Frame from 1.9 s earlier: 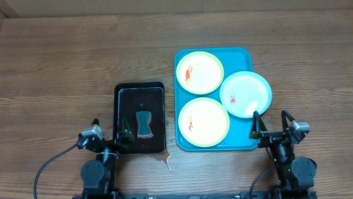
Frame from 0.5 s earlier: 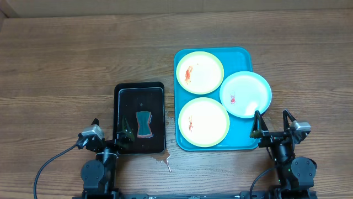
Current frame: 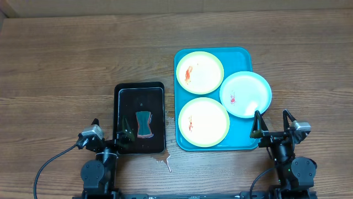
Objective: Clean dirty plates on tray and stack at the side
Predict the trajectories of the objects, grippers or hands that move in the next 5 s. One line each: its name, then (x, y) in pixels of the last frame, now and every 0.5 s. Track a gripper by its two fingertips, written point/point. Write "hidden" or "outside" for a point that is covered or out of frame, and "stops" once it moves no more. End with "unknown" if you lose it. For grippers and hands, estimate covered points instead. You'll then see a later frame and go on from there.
robot's left gripper: (96, 120)/(121, 114) (96, 120)/(121, 114) (96, 120)/(121, 114) (96, 120)/(121, 114) (96, 120)/(121, 114) (96, 120)/(121, 114) (96, 120)/(121, 114) (96, 120)/(121, 114) (96, 120)/(121, 114) (98, 120)/(122, 114) (93, 109)/(121, 105)
robot's right gripper: (257, 111)/(284, 111) (257, 111)/(284, 111) (257, 111)/(284, 111) (257, 111)/(284, 111) (257, 111)/(284, 111) (257, 111)/(284, 111) (258, 111)/(284, 111) (257, 111)/(284, 111) (257, 111)/(284, 111) (257, 111)/(283, 111) (254, 110)/(282, 103)

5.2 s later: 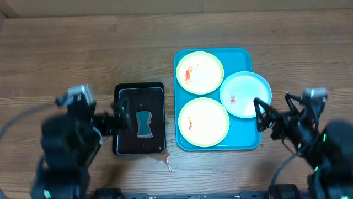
green and orange sponge: (144, 124) (144, 124) (144, 124) (144, 124) (144, 124) (144, 124) (144, 124) (144, 124) (141, 115) (149, 96) (174, 89)
robot's left gripper: (94, 101)/(124, 95) (116, 99)/(142, 90) (115, 109)/(140, 102) (114, 107)/(137, 101) (131, 116)/(150, 111) (138, 117)/(149, 114) (131, 116)/(149, 112) (142, 125)/(143, 125) (137, 106)/(137, 106) (139, 104)/(139, 103) (187, 84)/(187, 84)
robot's right gripper: (256, 99)/(284, 96) (240, 96)/(260, 98) (220, 122)/(232, 124) (226, 121)/(227, 121) (226, 121)/(227, 121) (226, 121)/(227, 121) (226, 121)/(228, 121) (226, 121)/(228, 121) (229, 120)/(230, 120) stops

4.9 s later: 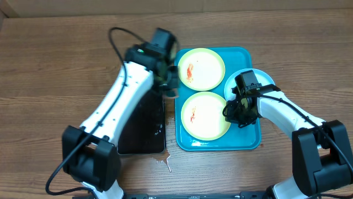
green and orange sponge: (170, 86) (187, 101) (193, 110) (194, 113) (197, 118) (211, 113) (192, 121) (190, 112) (206, 114) (201, 111) (197, 108)
robot's left gripper: (172, 84)/(173, 84) (206, 107)/(206, 107) (188, 109)/(188, 109) (205, 112)/(205, 112) (182, 115)/(182, 115) (213, 110)/(213, 110) (192, 119)/(192, 119) (190, 110)/(190, 110) (211, 116)/(211, 116) (196, 127)/(196, 127) (188, 108)/(188, 108)

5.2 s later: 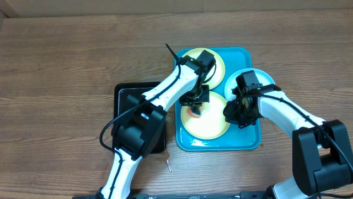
green and orange sponge: (195, 107) (204, 116) (183, 113) (143, 100) (143, 120) (143, 123) (143, 123) (143, 123) hidden hidden hidden
yellow plate with thin red smear: (206, 115) (206, 115) (205, 115) (205, 115) (206, 116) (200, 105) (166, 99) (146, 96) (142, 97) (140, 100) (139, 101)
robot's left gripper: (198, 105)/(198, 105) (206, 120)/(207, 120) (188, 109)/(188, 109) (138, 96)/(138, 96) (137, 121)/(143, 119) (119, 99)/(132, 94) (72, 93)/(99, 73) stops
robot's right gripper: (230, 121)/(230, 121) (230, 121)/(230, 121) (230, 121)/(230, 121) (230, 121)/(230, 121) (230, 121)/(230, 121) (231, 107)/(231, 107) (186, 90)/(186, 90) (176, 89)/(177, 89) (173, 92)/(173, 92) (170, 96)/(170, 96) (170, 96)/(170, 96)

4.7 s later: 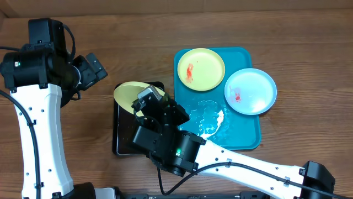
yellow plate with thin red smear: (140, 100) (139, 101) (218, 97) (297, 93) (298, 95) (287, 97) stops
light blue plate: (250, 92) (250, 92) (250, 92) (250, 92) (250, 92) (250, 90) (252, 87) (253, 84) (239, 95) (222, 110) (215, 116)
robot's left gripper: (72, 94)/(100, 74) (72, 94)/(100, 73) (73, 94)/(100, 74) (73, 94)/(100, 74) (73, 94)/(100, 74) (73, 94)/(100, 74) (73, 94)/(100, 74) (73, 94)/(100, 74) (73, 94)/(100, 74) (82, 87)/(108, 68) (128, 102)/(147, 97)
robot's right gripper: (170, 96)/(170, 96) (169, 97)/(170, 97) (244, 55)/(244, 55) (334, 104)/(334, 104) (298, 117)/(303, 122) (285, 89)/(299, 99) (273, 94)/(277, 96) (279, 96)/(279, 96) (245, 105)/(246, 105) (237, 118)/(245, 119) (239, 103)/(248, 104)

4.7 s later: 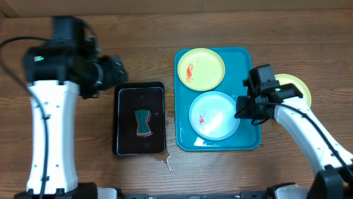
green and orange sponge: (143, 123) (140, 116) (138, 109) (135, 102) (136, 106) (160, 89) (196, 94) (203, 113) (197, 114) (201, 122) (197, 110)
robot's left gripper: (102, 87)/(126, 76) (136, 116)/(146, 114) (143, 124)/(143, 124) (131, 100)/(132, 100) (134, 104)/(134, 104) (149, 86)/(149, 86) (210, 98)/(210, 98) (195, 110)/(195, 110) (200, 112)/(200, 112) (204, 126)/(204, 126) (190, 106)/(190, 106)
robot's right gripper: (238, 111)/(246, 112) (240, 105)/(248, 106) (242, 105)/(249, 106) (243, 106)/(250, 108) (239, 111)/(246, 113) (238, 118)/(238, 118) (238, 118)/(238, 118) (238, 119)/(238, 119) (237, 119)/(237, 119) (237, 120)/(237, 120) (236, 122)/(236, 122)

